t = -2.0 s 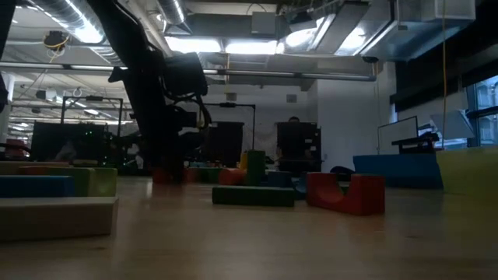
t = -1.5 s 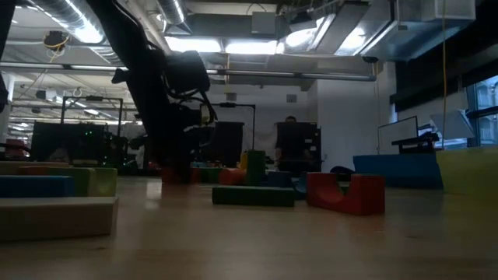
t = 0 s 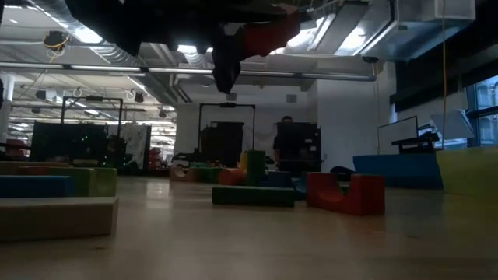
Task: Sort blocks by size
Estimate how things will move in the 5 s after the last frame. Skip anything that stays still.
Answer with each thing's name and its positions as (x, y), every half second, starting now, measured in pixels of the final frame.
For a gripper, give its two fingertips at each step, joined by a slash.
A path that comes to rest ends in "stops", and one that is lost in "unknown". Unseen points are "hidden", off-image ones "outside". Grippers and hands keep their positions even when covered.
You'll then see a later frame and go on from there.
red arch block: (269, 33) (268, 29) (268, 28) (267, 27) (278, 32) (385, 62) (487, 68) hidden hidden hidden hidden
robot's left gripper: (286, 40)/(286, 20) (285, 33)/(283, 13) (284, 33)/(283, 12) (283, 29)/(281, 8) (283, 38)/(278, 4) (259, 97)/(255, 70) (259, 98)/(255, 73) (260, 97)/(259, 70) (259, 103)/(267, 90) (247, 143)/(257, 143) (245, 150)/(255, 151)
robot's right gripper: outside (307, 7)/(283, 0) (293, 15)/(267, 8) (286, 23)/(269, 17) (288, 26)/(275, 23) (400, 63)/(370, 64) outside outside outside outside outside

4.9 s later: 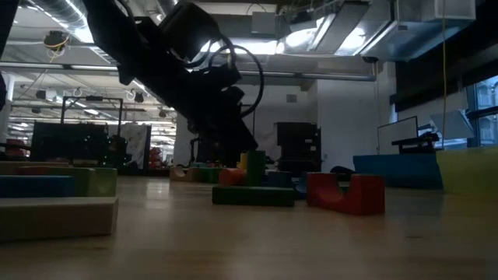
green cylinder block: (256, 169) (256, 169) (256, 169) (259, 161) (271, 120) (284, 80) (289, 58) (288, 48) (288, 38) (316, 76) (354, 107)
robot's left gripper: (245, 148)/(255, 149) (248, 170)/(258, 173) (254, 166)/(263, 168) (256, 164)/(262, 165) (284, 86)/(290, 79) (288, 67)/(293, 60) (287, 55)/(291, 48) (290, 32)/(293, 24) (290, 24)/(295, 14) (285, 70)/(292, 58) (279, 92)/(285, 83)
robot's right gripper: outside outside outside outside outside (373, 42)/(376, 36) (312, 64)/(310, 64) (284, 43)/(283, 50) (284, 43)/(283, 49) (310, 88)/(311, 87) (363, 119)/(366, 116)

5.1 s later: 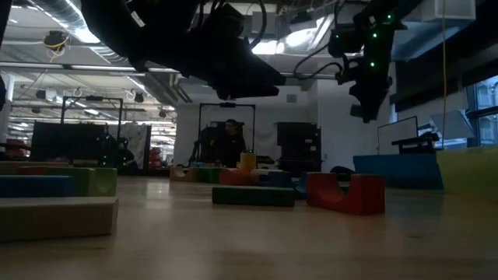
orange cylinder block: (237, 177) (237, 177) (237, 177) (237, 177) (234, 177) (236, 178) (249, 132) (264, 91) (276, 58) (277, 48) (283, 58)
robot's left gripper: (278, 93)/(285, 85) (273, 99)/(282, 91) (229, 151)/(242, 149) (224, 165)/(238, 163) (219, 183)/(232, 185) (228, 182)/(235, 183) (244, 140)/(250, 135) (265, 94)/(270, 85) (277, 62)/(280, 52) stops
robot's right gripper: (366, 122)/(370, 119) (374, 124)/(380, 121) (365, 124)/(371, 122) (362, 123)/(368, 122) (362, 123)/(367, 122) (349, 119)/(355, 122) (329, 103)/(328, 109) (294, 68)/(289, 73) (286, 47)/(280, 54) (289, 41)/(282, 49) (288, 40)/(282, 48)

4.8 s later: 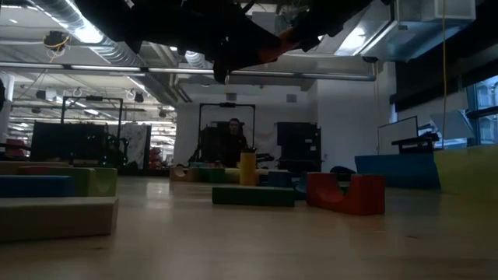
orange cylinder block: (277, 47) (293, 74) hidden hidden hidden hidden hidden hidden hidden hidden hidden
yellow cylinder block: (248, 169) (248, 169) (248, 169) (248, 169) (248, 169) (248, 169) (248, 169) (250, 164) (253, 156) (270, 103) (281, 75)
robot's left gripper: (278, 57)/(281, 47) (271, 78)/(278, 64) (257, 107)/(264, 97) (255, 111)/(262, 101) (252, 112)/(260, 104) (235, 133)/(244, 133) (234, 159)/(244, 163) (244, 165)/(254, 167) (250, 165)/(255, 167) (272, 105)/(277, 100) (284, 75)/(288, 68)
robot's right gripper: (288, 40)/(282, 47) (288, 55)/(283, 60) (346, 107)/(344, 102) (374, 121)/(375, 118) (374, 125)/(376, 121) (370, 125)/(372, 123) (367, 125)/(370, 123) (358, 123)/(361, 122) (348, 120)/(352, 121) (319, 95)/(320, 104) (300, 65)/(295, 77)

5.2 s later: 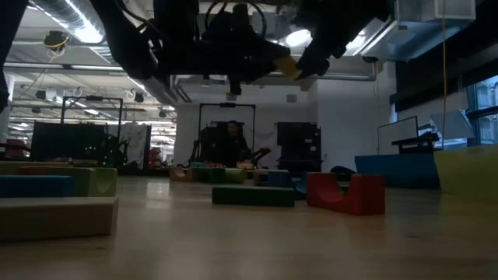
yellow cylinder block: (285, 64) (289, 52) (316, 76) (342, 99) (370, 125) (382, 143) hidden hidden hidden hidden hidden
long yellow block: (83, 165) (83, 165) (83, 165) (83, 165) (83, 165) (83, 165) (83, 165) hidden hidden (229, 124) (241, 115)
robot's left gripper: (287, 62)/(291, 53) (292, 48)/(295, 39) (292, 53)/(297, 38) (290, 86)/(297, 72) (238, 87)/(240, 70) (103, 130)/(113, 115) (74, 164)/(93, 159) (62, 196)/(78, 200) (99, 184)/(104, 186) (200, 143)/(205, 141) (262, 103)/(268, 100)
robot's right gripper: (298, 67)/(294, 78) (291, 52)/(287, 61) (295, 62)/(292, 69) (346, 109)/(345, 106) (378, 132)/(379, 129) (382, 148)/(385, 144) (375, 148)/(380, 145) (373, 148)/(377, 146) (370, 148)/(374, 147) (352, 136)/(356, 143) (325, 106)/(328, 122)

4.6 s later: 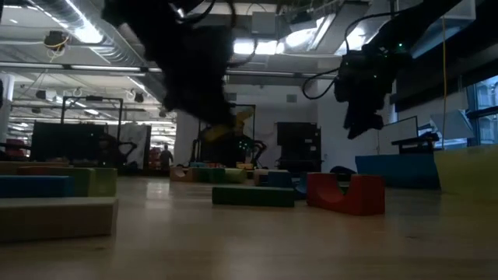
long yellow block: (229, 124) (244, 113) (260, 101) (267, 98) (271, 89) (273, 90) (327, 97) (395, 105) (453, 111) (469, 111) hidden
robot's left gripper: (225, 131)/(230, 128) (260, 106)/(265, 103) (260, 107)/(266, 103) (263, 105)/(269, 100) (272, 92)/(278, 88) (272, 87)/(279, 83) (263, 108)/(268, 105) (240, 129)/(245, 128) (239, 130)/(243, 129) (211, 130)/(215, 126) (154, 138)/(152, 132)
robot's right gripper: (345, 127)/(349, 137) (318, 102)/(320, 118) (281, 75)/(286, 93) (272, 69)/(279, 87) (272, 73)/(280, 90) (275, 78)/(277, 83) (291, 99)/(293, 102) (370, 116)/(372, 118) (459, 108)/(461, 110) (464, 108)/(465, 110) (460, 108)/(463, 112)

